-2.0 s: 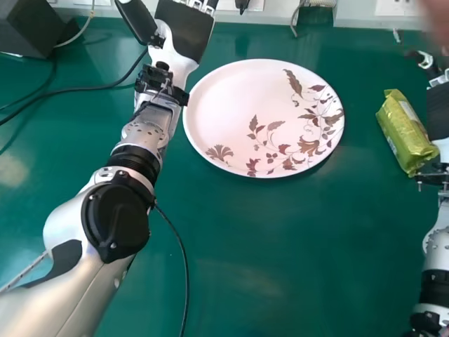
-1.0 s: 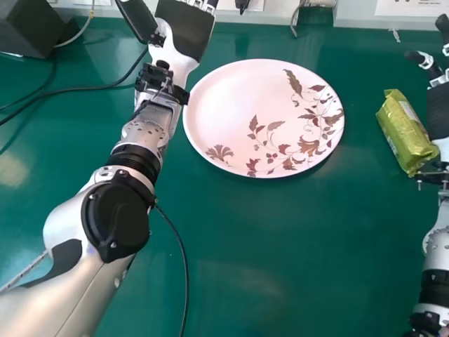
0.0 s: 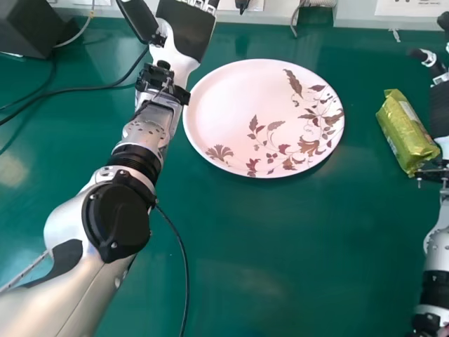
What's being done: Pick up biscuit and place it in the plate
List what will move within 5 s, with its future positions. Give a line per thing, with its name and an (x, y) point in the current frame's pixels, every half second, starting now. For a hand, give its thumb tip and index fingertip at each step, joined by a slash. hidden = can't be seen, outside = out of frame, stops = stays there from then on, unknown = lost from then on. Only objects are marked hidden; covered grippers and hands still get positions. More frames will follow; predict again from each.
right robot hand: outside outside outside outside outside (441, 12)/(412, 13) (404, 26)/(408, 19) (376, 37)/(405, 25) (364, 48)/(405, 33) (358, 58)/(405, 42) (354, 67)/(411, 41)

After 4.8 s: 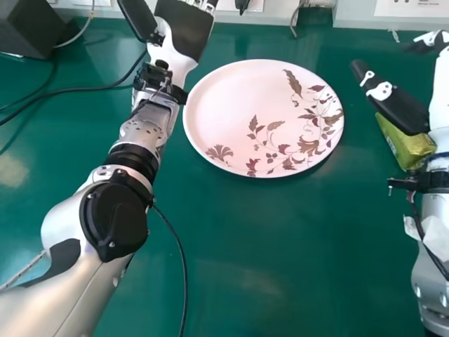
right robot hand: (355, 64)/(405, 48) (354, 72)/(420, 31) (351, 79)/(420, 39) (348, 80)/(412, 43) (356, 81)/(417, 50) (363, 83)/(422, 56) (370, 84)/(426, 62) (372, 89)/(428, 63) (372, 94)/(427, 67) (370, 103)/(421, 79) (368, 108)/(416, 85)

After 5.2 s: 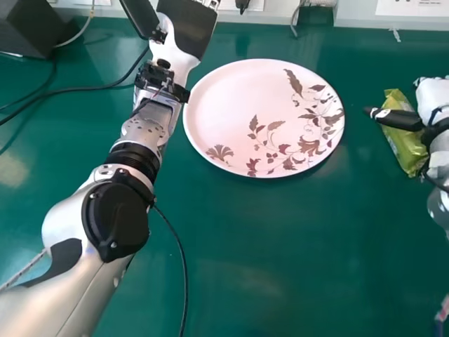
green-gold biscuit packet: (407, 132) (407, 132) (405, 132) (405, 131) (406, 131) (407, 131) (408, 133) (410, 139) (411, 142) stops
right robot hand: (366, 110)/(414, 87) (363, 117)/(408, 95) (362, 126)/(407, 104) (364, 123)/(408, 103) (366, 121)/(409, 102) (370, 120)/(409, 102) (373, 124)/(410, 104) (374, 131)/(411, 110) (380, 128)/(411, 111) (384, 121)/(412, 108) (384, 121)/(411, 108)

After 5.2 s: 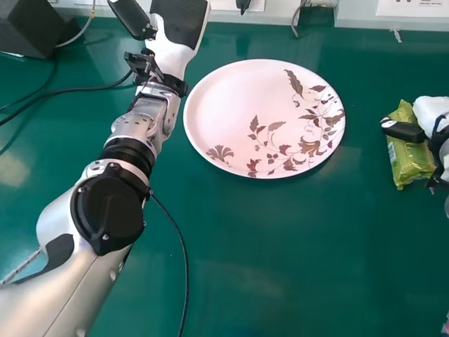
green-gold biscuit packet: (409, 145) (406, 147) (408, 137) (413, 128) (413, 118) (410, 105) (402, 97) (394, 89) (385, 82) (372, 75) (360, 69)
right robot hand: (383, 121)/(410, 109) (380, 123)/(408, 111) (383, 109)/(412, 98) (386, 97)/(417, 87) (386, 85)/(419, 74) (382, 68)/(416, 57) (372, 60)/(407, 46) (362, 51)/(397, 35) (352, 44)/(386, 26) (340, 38)/(373, 20) (328, 33)/(359, 14)

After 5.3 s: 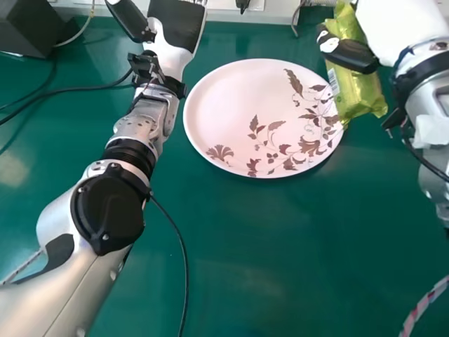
green-gold biscuit packet: (353, 65) (339, 75) (327, 86) (304, 98) (298, 100) stops
right robot hand: (321, 29)/(351, 11) (310, 41)/(336, 25) (299, 52)/(319, 38) (293, 62)/(309, 55) (285, 66)/(300, 66) (283, 65)/(298, 65) (280, 65)/(296, 62) (263, 70)/(291, 56) (257, 74)/(287, 46) (256, 76)/(288, 40) (258, 75)/(291, 27)

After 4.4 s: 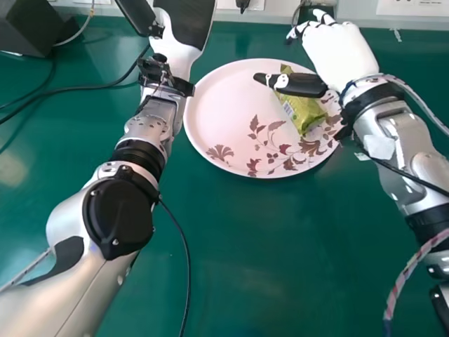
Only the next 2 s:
right robot hand: (256, 77)/(287, 42) (258, 76)/(290, 30) (263, 73)/(297, 16) (274, 68)/(324, 5) (279, 64)/(339, 1)

